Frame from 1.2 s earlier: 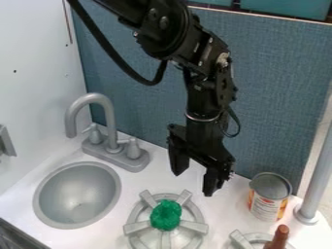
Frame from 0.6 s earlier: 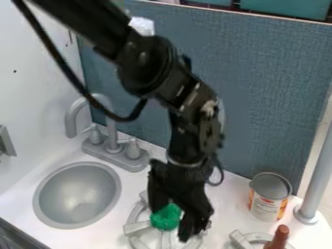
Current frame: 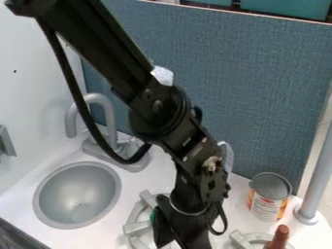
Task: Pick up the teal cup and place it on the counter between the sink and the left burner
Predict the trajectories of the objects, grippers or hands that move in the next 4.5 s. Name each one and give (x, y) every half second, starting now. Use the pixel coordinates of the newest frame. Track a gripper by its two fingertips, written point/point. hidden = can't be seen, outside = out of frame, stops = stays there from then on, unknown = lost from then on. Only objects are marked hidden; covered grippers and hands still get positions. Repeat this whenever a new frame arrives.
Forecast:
teal cup: hidden hidden hidden hidden hidden (114, 230) (105, 228) (105, 230) (103, 227) (102, 227)
black robot gripper: (161, 247)/(191, 247) (165, 247)/(194, 247) (173, 247)/(195, 247) (179, 247)/(189, 247) (146, 242)/(155, 243) (95, 227)/(105, 229) (86, 227)/(96, 227) (87, 227)/(96, 226) (78, 213)/(100, 217) (101, 193)/(134, 206)

